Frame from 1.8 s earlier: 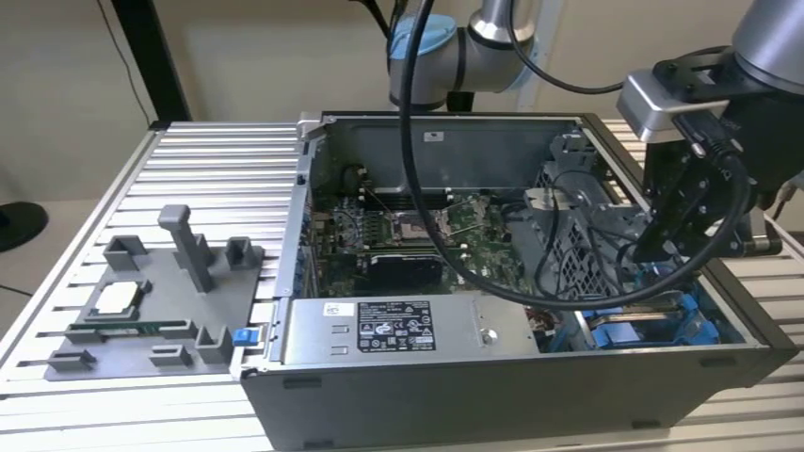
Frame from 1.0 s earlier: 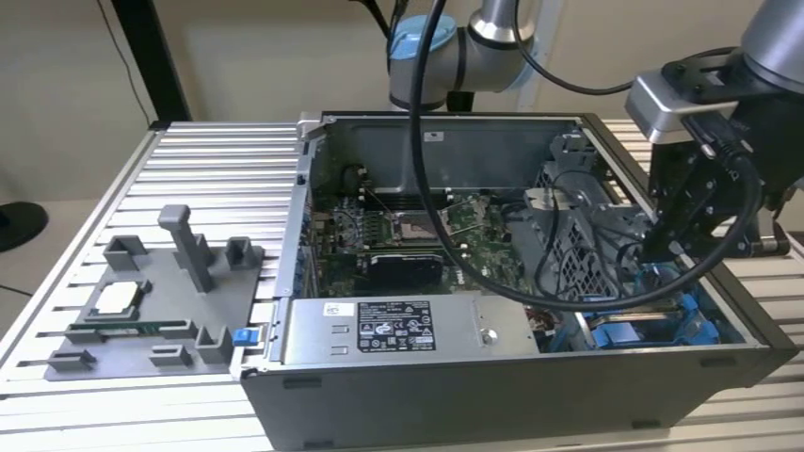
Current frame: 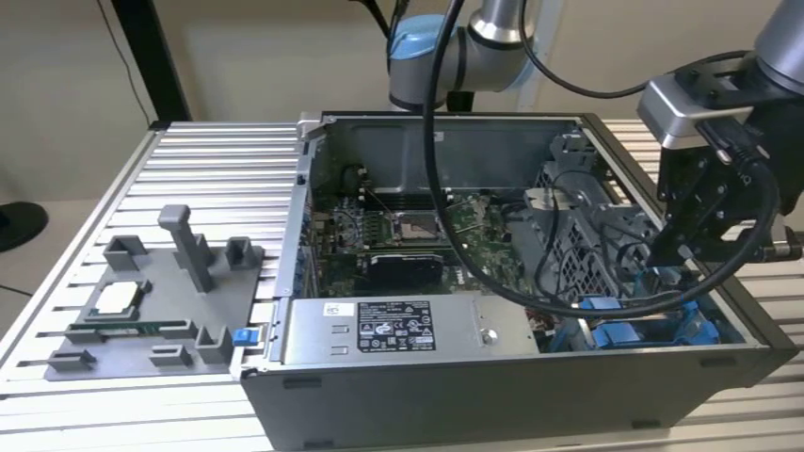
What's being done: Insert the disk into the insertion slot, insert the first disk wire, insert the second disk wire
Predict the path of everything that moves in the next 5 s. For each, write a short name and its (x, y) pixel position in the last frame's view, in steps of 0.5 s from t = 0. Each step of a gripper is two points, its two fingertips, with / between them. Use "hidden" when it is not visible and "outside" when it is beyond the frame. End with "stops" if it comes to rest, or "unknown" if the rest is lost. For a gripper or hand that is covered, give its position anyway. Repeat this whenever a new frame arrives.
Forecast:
black disk power cable: (622, 250) (624, 251) (626, 253) (628, 254) (630, 255) (632, 255) (633, 256) (635, 257) stops
gripper: (666, 253)/(666, 253) (671, 260)/(671, 260) (673, 264)/(673, 264) (675, 267)/(675, 267) (676, 268)/(676, 268) (681, 273)/(681, 273) (681, 273)/(681, 273) (681, 274)/(681, 274) (685, 281)/(685, 281) (687, 286)/(687, 286) (687, 287)/(687, 287)

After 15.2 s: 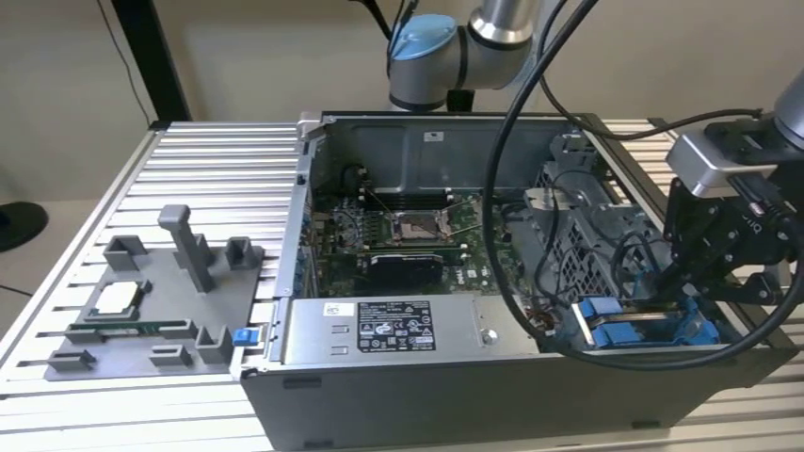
gripper: (669, 289)/(669, 289) (669, 289)/(669, 289) (668, 290)/(668, 290) (668, 290)/(668, 290) (667, 289)/(667, 289) (665, 290)/(665, 290) (663, 294)/(663, 294) (662, 294)/(662, 294) (667, 288)/(667, 288) (673, 280)/(673, 280) (681, 271)/(681, 271)

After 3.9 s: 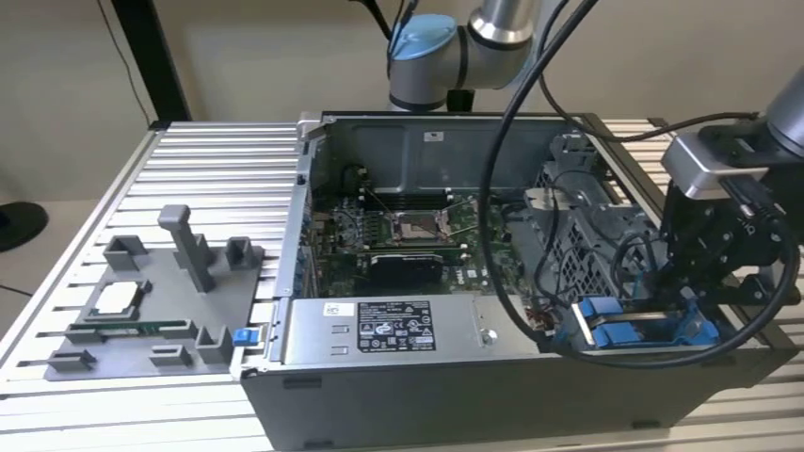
gripper: (666, 290)/(666, 290) (672, 282)/(672, 282) (679, 273)/(679, 273) (687, 263)/(687, 263) (693, 255)/(693, 255) (694, 254)/(694, 254) (702, 255)/(702, 255) (709, 256)/(709, 256) stops

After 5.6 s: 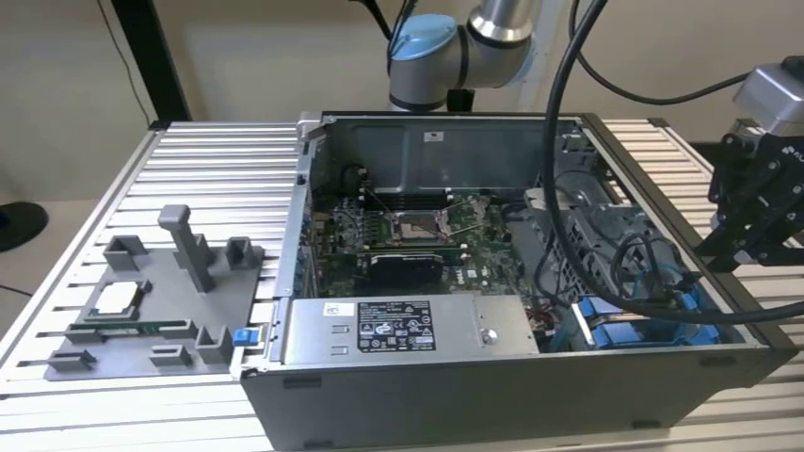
gripper: (713, 257)/(713, 257) (709, 258)/(709, 258) (708, 261)/(708, 261) (708, 267)/(708, 267) (708, 267)/(708, 267) (705, 263)/(705, 263) (702, 264)/(702, 264) (690, 219)/(739, 301) (689, 221)/(737, 303) (687, 224)/(736, 306) (684, 226)/(734, 308)

